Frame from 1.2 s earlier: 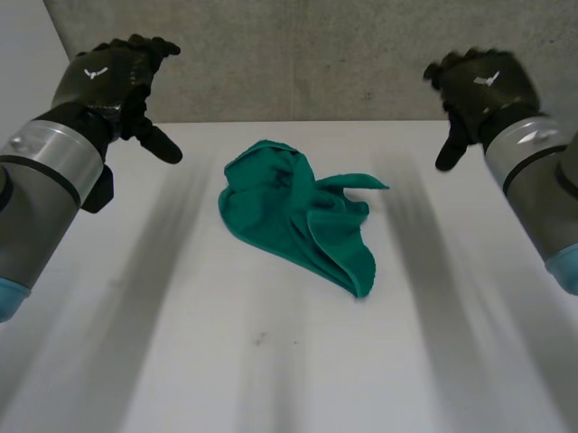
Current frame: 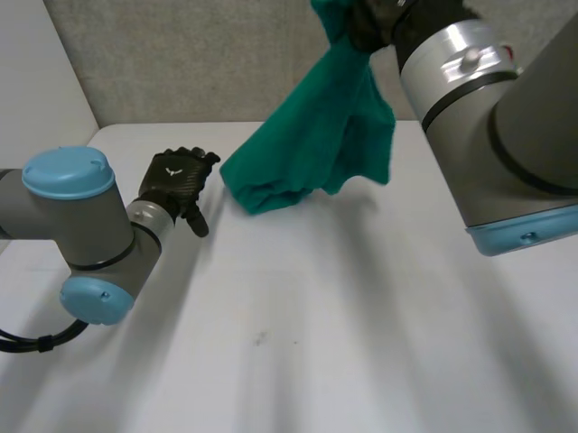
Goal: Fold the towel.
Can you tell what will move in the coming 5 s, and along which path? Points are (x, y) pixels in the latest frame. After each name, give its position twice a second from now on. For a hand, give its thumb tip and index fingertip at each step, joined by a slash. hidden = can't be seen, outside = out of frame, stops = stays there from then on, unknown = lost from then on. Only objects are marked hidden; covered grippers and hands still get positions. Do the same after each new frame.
green towel: (318, 137) (331, 157) (345, 176) (327, 220) (319, 131) (319, 150) (329, 215) (320, 200) (304, 182) (317, 206) (337, 205)
left robot hand: (203, 233)/(218, 160) (186, 198)/(193, 151) (169, 163)/(168, 142) (169, 184)/(172, 170) (136, 123)/(139, 104) (145, 167)/(151, 145) (164, 227)/(172, 204) (168, 165)/(176, 141) (171, 98)/(179, 74) (165, 164)/(172, 143) (161, 268)/(170, 249)
right robot hand: (356, 43)/(348, 22) (422, 66)/(420, 41) (489, 89)/(491, 61) (470, 159)/(465, 137) (472, 106)/(468, 86) (462, 165)/(457, 141) (471, 254)/(445, 196) (443, 278)/(423, 213) (414, 290)/(408, 242) (465, 266)/(455, 246) (515, 258)/(495, 236)

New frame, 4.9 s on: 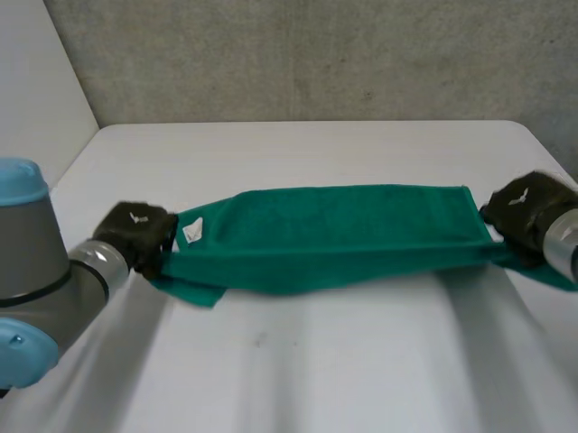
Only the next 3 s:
green towel: (341, 242) (320, 59) (316, 130) (316, 265) (330, 253) (331, 246) (331, 246)
left robot hand: (161, 268)/(170, 249) outside outside (122, 328)/(138, 305) (187, 210)/(196, 185) (202, 188)/(220, 143) (177, 219)/(194, 144)
right robot hand: (515, 258)/(495, 236) outside outside (515, 336)/(483, 311) (462, 227)/(451, 210) (468, 198)/(452, 150) (489, 250)/(477, 206)

